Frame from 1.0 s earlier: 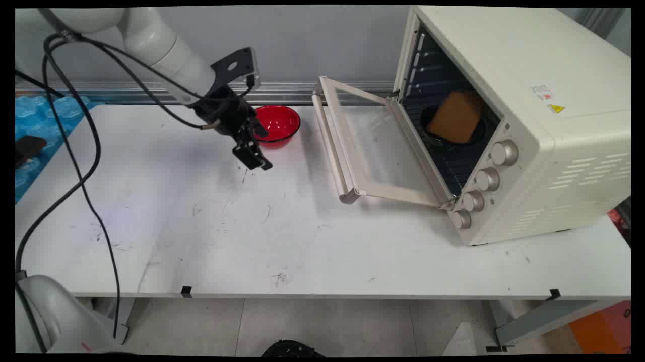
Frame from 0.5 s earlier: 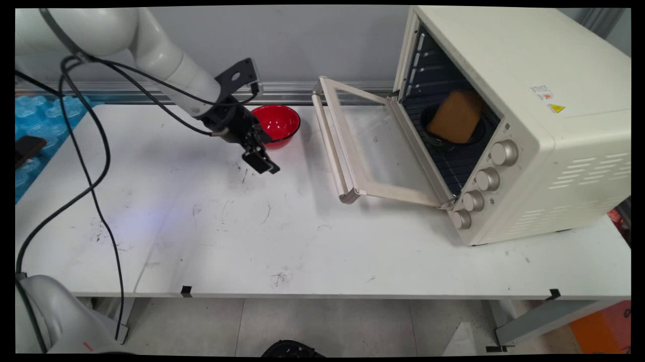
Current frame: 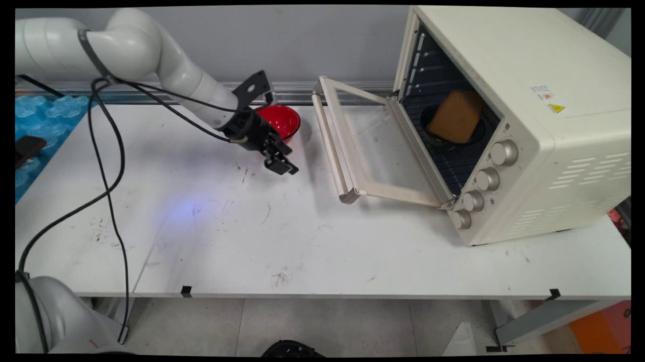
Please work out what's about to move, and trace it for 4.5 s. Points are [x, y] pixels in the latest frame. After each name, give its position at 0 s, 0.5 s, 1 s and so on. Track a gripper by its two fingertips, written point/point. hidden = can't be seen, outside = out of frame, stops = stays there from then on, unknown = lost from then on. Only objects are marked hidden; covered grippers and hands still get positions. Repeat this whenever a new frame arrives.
oven door with glass window: [375, 142] [375, 142] [375, 142] [375, 142] [376, 139] [379, 136] [382, 131] [388, 125] [395, 119] [399, 116]
black robot gripper: [294, 172]/[289, 151] [310, 167]/[311, 160] [323, 164]/[325, 159] [329, 162]/[330, 157] [333, 156]/[334, 151] [336, 148]/[337, 143] [341, 139]/[342, 134] [348, 128]/[349, 123] [358, 115]/[359, 110] [365, 107]/[366, 102]

